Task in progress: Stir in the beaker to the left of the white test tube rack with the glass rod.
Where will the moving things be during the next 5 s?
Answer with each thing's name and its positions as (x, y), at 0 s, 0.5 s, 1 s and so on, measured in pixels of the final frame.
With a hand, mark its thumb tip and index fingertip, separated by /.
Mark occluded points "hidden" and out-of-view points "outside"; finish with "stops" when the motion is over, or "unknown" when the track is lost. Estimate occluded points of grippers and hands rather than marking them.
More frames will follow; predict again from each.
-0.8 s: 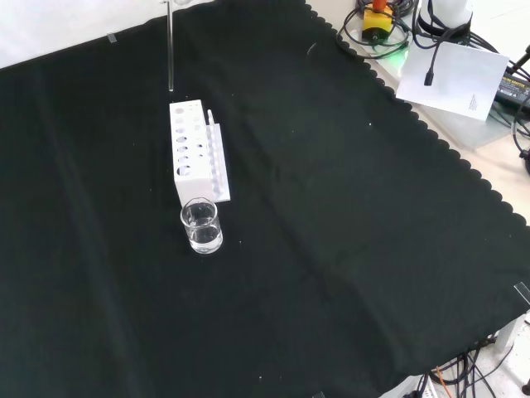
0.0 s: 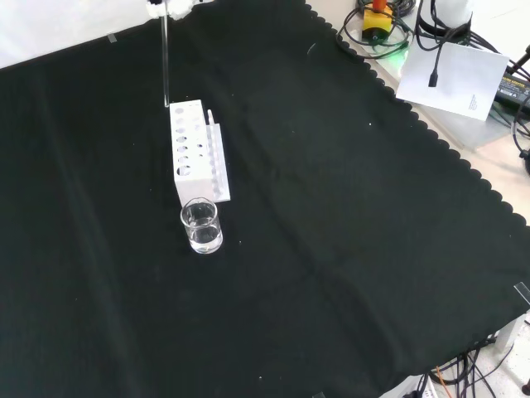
glass rod: (165, 52) (186, 83) (201, 108) (198, 127) (198, 143) (194, 157) (195, 175) (199, 189) (194, 188) (189, 187) (188, 187)
white robot hand: (172, 13)/(160, 12) (194, 40)/(182, 41) (208, 63)/(197, 65) (206, 84)/(194, 87) (205, 99)/(193, 104) (200, 115)/(188, 120) (198, 137)/(187, 143) (202, 155)/(190, 162) (197, 155)/(185, 161) (191, 154)/(180, 161) (190, 155)/(178, 162)

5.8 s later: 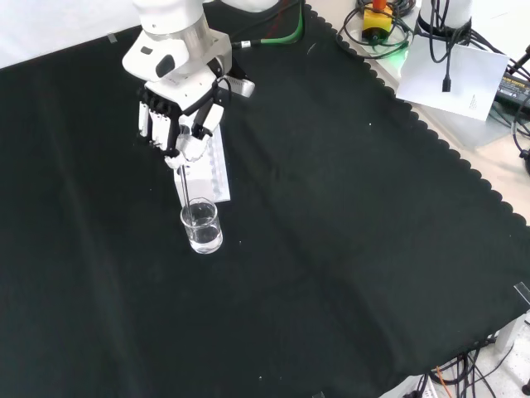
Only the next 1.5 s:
glass rod: (185, 187) (196, 175) (203, 191) (185, 192)
white robot hand: (188, 155)/(176, 163) (200, 139)/(188, 146) (207, 158)/(195, 165) (188, 158)/(176, 165)

